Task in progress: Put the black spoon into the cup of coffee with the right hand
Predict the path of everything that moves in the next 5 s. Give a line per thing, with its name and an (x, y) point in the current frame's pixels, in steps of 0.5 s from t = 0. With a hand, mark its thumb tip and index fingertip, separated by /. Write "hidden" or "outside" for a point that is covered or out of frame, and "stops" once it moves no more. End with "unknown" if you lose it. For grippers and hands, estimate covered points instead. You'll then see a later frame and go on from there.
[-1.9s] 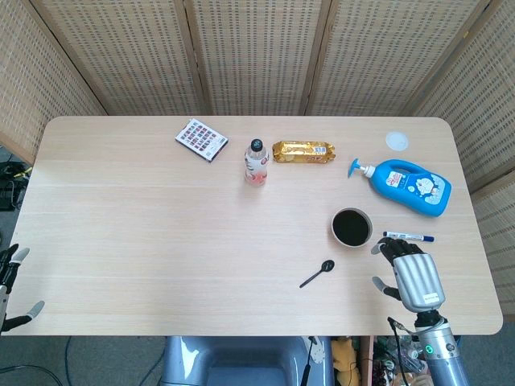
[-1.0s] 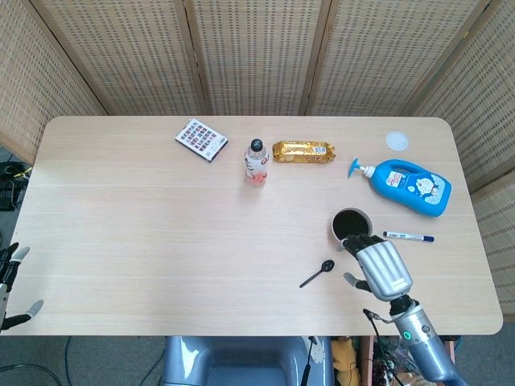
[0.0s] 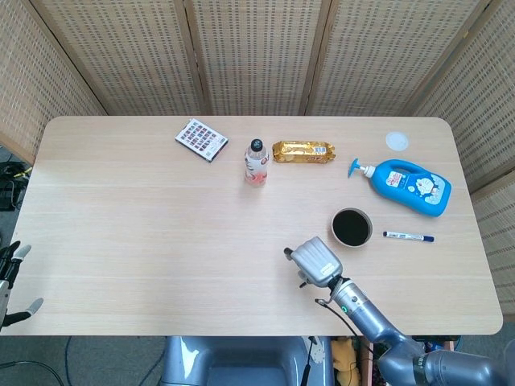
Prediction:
black spoon: (318, 273) (318, 273) (318, 273) (318, 273) (317, 272) (315, 270) (316, 270) (314, 267) (317, 252) (325, 235) (338, 222)
right robot hand: (300, 273)/(289, 258) (302, 278)/(291, 267) (303, 281)/(295, 275) (304, 283)/(297, 279) (304, 283)/(299, 280) (304, 282)/(299, 280) (305, 282)/(299, 278) (302, 278)/(297, 273) (305, 258)/(301, 253) (312, 235)/(309, 230) (326, 221)/(323, 215)

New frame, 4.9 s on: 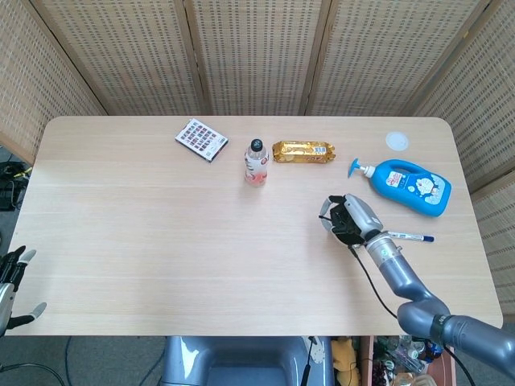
black spoon: (336, 222) (345, 224) (350, 224) (351, 225) (345, 226) (350, 228) (350, 223) (343, 226) (347, 225) (349, 224) (344, 226)
right robot hand: (323, 221)/(321, 215) (335, 222)/(333, 216) (339, 221)/(339, 216) (341, 222)/(340, 216) (335, 225)/(333, 219) (340, 226)/(340, 220) (339, 220)/(338, 215) (332, 228)/(330, 222) (337, 226)/(335, 219) (339, 225)/(338, 218) (333, 229)/(332, 223)

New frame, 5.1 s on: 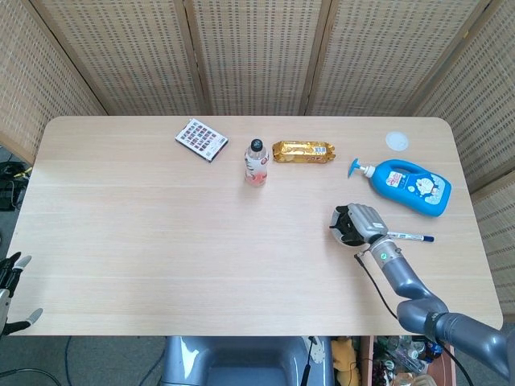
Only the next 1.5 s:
right robot hand: (334, 230)/(332, 224) (336, 231)/(336, 224) (336, 233)/(335, 214) (368, 237)/(371, 216)

